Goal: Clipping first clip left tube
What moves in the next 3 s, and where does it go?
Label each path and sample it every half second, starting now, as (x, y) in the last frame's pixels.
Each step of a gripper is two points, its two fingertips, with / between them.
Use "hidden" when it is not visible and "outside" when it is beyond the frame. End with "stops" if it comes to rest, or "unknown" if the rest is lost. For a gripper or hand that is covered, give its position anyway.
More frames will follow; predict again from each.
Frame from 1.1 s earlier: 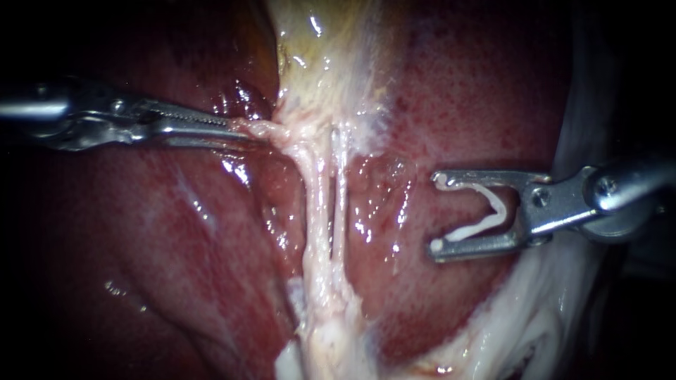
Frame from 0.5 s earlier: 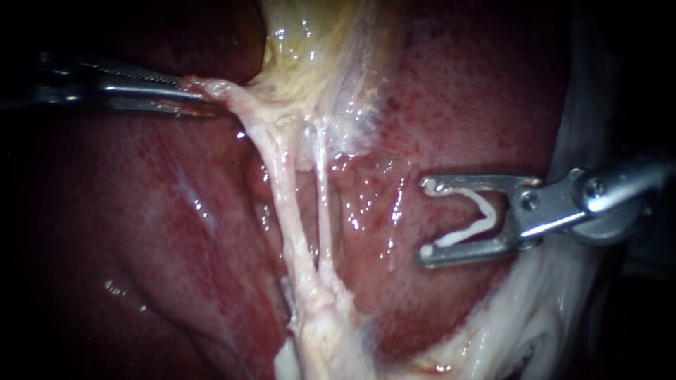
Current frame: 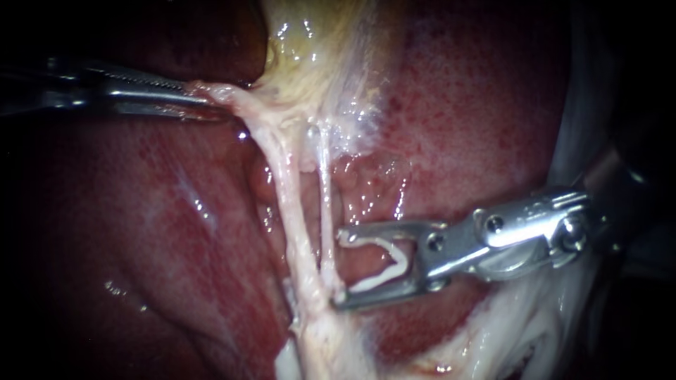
white surgical clip: (375, 265) (354, 266) (327, 280) (304, 298) (301, 307) (300, 304) (297, 299)
right gripper: (339, 235)/(333, 302) (321, 240)/(314, 300) (294, 254)/(291, 316) (263, 270)/(263, 333) (257, 285)/(260, 341) (256, 293)/(259, 326) (252, 294)/(254, 310)

